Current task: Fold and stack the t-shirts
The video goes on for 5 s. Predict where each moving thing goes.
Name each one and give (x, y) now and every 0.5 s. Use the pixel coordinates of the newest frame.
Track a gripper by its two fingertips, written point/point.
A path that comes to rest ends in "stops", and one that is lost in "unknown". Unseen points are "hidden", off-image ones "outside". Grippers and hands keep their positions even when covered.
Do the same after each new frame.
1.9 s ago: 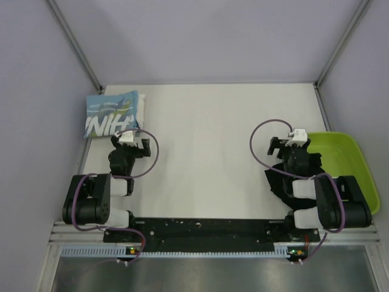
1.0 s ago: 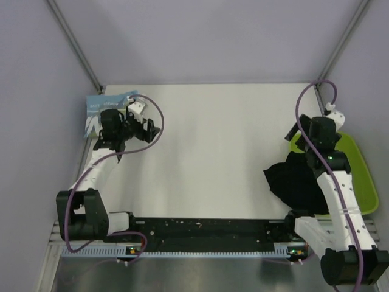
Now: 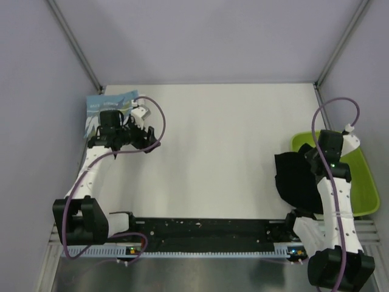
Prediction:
black t-shirt: (300, 179) (304, 115) (265, 127) (226, 141) (199, 150) (199, 150) (196, 151) (185, 149) (181, 153) (177, 147) (173, 139)
robot's left gripper: (149, 135)/(160, 143) (135, 121)/(150, 128) (105, 119)/(124, 121) (107, 120)/(125, 125) (127, 134)/(141, 142) (125, 138)/(139, 145) (149, 127)/(160, 142) (166, 115)/(171, 140) (183, 128)/(183, 128) (178, 116)/(178, 116) (177, 112)/(177, 112)
robot's right gripper: (315, 156)/(315, 156) (298, 74)/(299, 75) (195, 90)/(195, 89) (206, 108)/(217, 106) (200, 143)/(214, 132) (194, 183)/(196, 180) (186, 141)/(186, 140) (175, 127)/(176, 126) (181, 118)/(181, 116) (193, 151)/(207, 138) (166, 169)/(181, 159)

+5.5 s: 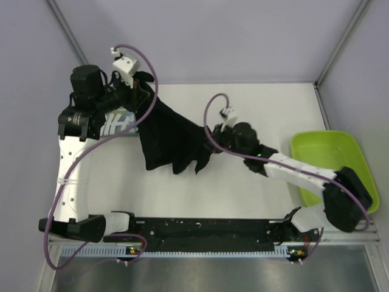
black t-shirt: (169, 130) (196, 130) (203, 142) (206, 151) (203, 137) (203, 136) (204, 136) (204, 136) (202, 134) (202, 128) (239, 130)
robot's left gripper: (149, 93)/(149, 93) (151, 91)/(151, 91) (145, 111)/(145, 111) (149, 121)/(149, 121) (150, 96)/(162, 103) (144, 128)/(153, 138) (142, 154)/(148, 166) (145, 154)/(151, 167) (157, 156)/(162, 168) (150, 147)/(150, 147) (119, 125)/(119, 125)
robot's right gripper: (202, 141)/(203, 141) (259, 85)/(260, 84) (262, 101)/(263, 100) (260, 91)/(261, 90) (235, 72)/(253, 65) (219, 138)/(232, 128) (217, 211)/(216, 195) (209, 200)/(209, 198) (224, 182)/(224, 181) (252, 139)/(253, 138) (325, 103)/(327, 102)

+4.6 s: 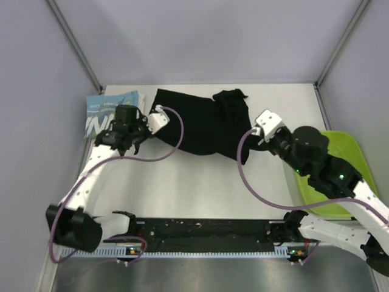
black t-shirt: (204, 123) (246, 133) (212, 151) (216, 78) (226, 95) (209, 137) (210, 137) (211, 138) (210, 140) (210, 135) (211, 130)
robot's left gripper: (144, 133)/(144, 133) (114, 127)/(114, 127) (136, 105)/(136, 105) (131, 40)/(131, 40) (139, 98)/(139, 98) (139, 174)/(139, 194) (136, 170)/(137, 190) (137, 178)/(137, 178) (130, 181)/(130, 181) (135, 159)/(135, 159) (136, 146)/(136, 146)
robot's right gripper: (263, 126)/(264, 125) (337, 103)/(338, 102) (294, 70)/(295, 70) (335, 9)/(337, 8) (305, 99)/(306, 99) (272, 165)/(273, 164) (278, 167)/(278, 166) (276, 176)/(276, 175) (284, 177)/(285, 176) (278, 141)/(278, 140) (270, 119)/(270, 119)

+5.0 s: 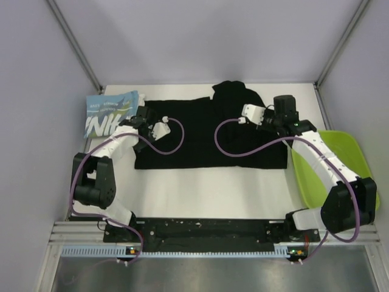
robot's left gripper: (136, 146)/(136, 146) (136, 142)/(136, 142) (134, 133)/(139, 139) (136, 150)/(140, 161) (140, 156)/(141, 157) stops
robot's right gripper: (270, 119)/(270, 118) (269, 115)/(269, 114) (267, 112)/(267, 111) (261, 111)/(266, 99) (250, 115)/(258, 114) (245, 141)/(253, 141) (246, 139)/(251, 139) (246, 137)/(251, 137) (248, 136)/(249, 136) (232, 107)/(233, 107) (244, 122)/(255, 121)

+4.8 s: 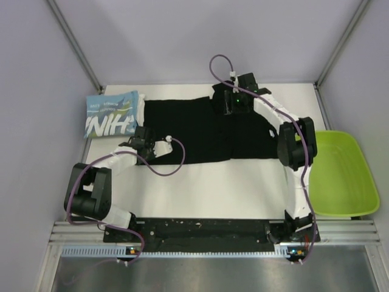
black t-shirt: (211, 127) (211, 127) (211, 129) (210, 134) (211, 147) (212, 158) stops
robot's left gripper: (139, 155)/(139, 155) (137, 154)/(137, 154) (135, 156)/(135, 156) (126, 174)/(126, 174) (122, 195)/(122, 195) (128, 179)/(131, 190) (135, 164)/(138, 173) (135, 178)/(139, 186) (137, 181)/(137, 181) (134, 174)/(139, 179) (129, 185)/(134, 190)
robot's right gripper: (226, 113)/(235, 112) (272, 141)/(286, 141) (276, 155)/(279, 155) (274, 164)/(275, 164) (273, 175)/(274, 176) (285, 190)/(287, 190) (270, 164)/(284, 166) (253, 170)/(264, 171) (253, 165)/(265, 167) stops

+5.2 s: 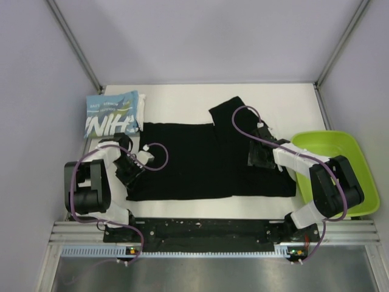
black t-shirt: (211, 157) (211, 156) (211, 155) (211, 154) (211, 153) (211, 153) (211, 153) (206, 163) (204, 172) stops
robot's left gripper: (128, 186)/(132, 190) (129, 186)/(129, 186) (128, 167)/(128, 167) (126, 168)/(130, 171) (125, 157)/(131, 163) (135, 183)/(141, 196) (139, 181)/(139, 181) (129, 202)/(129, 202) (121, 201)/(125, 211) (116, 149)/(125, 153) (119, 146)/(128, 145)
robot's right gripper: (252, 164)/(265, 165) (252, 163)/(264, 164) (252, 162)/(265, 164) (254, 162)/(266, 163) (258, 157)/(277, 164) (263, 177)/(275, 189) (273, 190)/(275, 193) (272, 199)/(273, 200) (271, 202)/(276, 208) (252, 118)/(268, 124) (230, 112)/(244, 114)

